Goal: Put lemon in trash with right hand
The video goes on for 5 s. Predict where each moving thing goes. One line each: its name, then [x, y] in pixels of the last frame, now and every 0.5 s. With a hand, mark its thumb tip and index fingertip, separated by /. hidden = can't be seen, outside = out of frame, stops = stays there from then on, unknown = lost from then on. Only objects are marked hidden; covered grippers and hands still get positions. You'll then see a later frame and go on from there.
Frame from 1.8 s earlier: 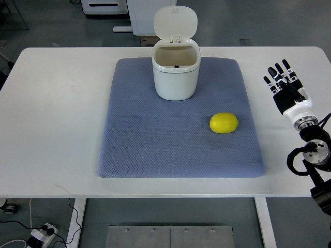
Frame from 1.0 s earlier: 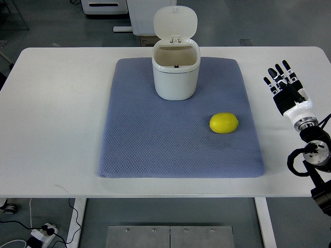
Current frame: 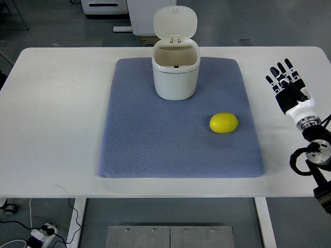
black and white robot hand: [272, 68]/[287, 59] [275, 67]/[290, 58] [279, 66]/[294, 57] [276, 70]/[289, 54] [272, 75]/[283, 51] [268, 80]/[276, 48] [269, 78]/[271, 37] [272, 76]/[266, 32] [263, 82]/[247, 39] [250, 97]/[227, 57] [242, 115]/[216, 80]

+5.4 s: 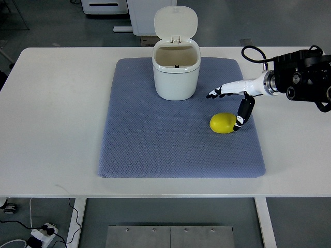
yellow lemon: [224, 123] [224, 123] [224, 123] [224, 123] [223, 121] [226, 116] [219, 85] [212, 55] [191, 41] [181, 37] [176, 38]
black and white robot hand: [235, 130]/[207, 97] [232, 132]/[206, 103] [230, 133]/[205, 108] [227, 135]/[204, 114] [224, 133]/[209, 120] [226, 127]/[212, 113] [218, 98]/[205, 82] [210, 68]/[198, 51] [188, 54]/[177, 36] [178, 51]/[167, 32] [173, 51]/[163, 33]

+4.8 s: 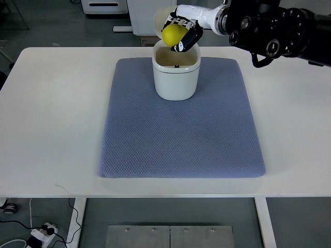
yellow lemon: [175, 36] [178, 41] [178, 43] [177, 42] hidden hidden hidden hidden hidden hidden hidden
black and white robot hand: [172, 49]/[162, 30] [174, 54]/[165, 36] [173, 55]/[165, 37] [172, 54]/[164, 36] [174, 58]/[163, 34] [173, 53]/[164, 43] [204, 41]/[195, 32] [218, 42]/[219, 16] [228, 41]/[240, 1] [236, 40]/[255, 12] [237, 44]/[256, 27]

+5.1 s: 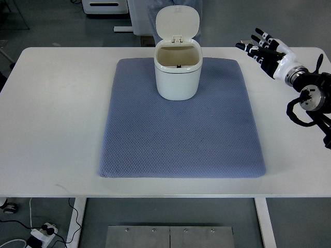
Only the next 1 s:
black and white robot hand: [236, 45]/[256, 29] [247, 51]/[263, 43] [258, 56]/[269, 57]

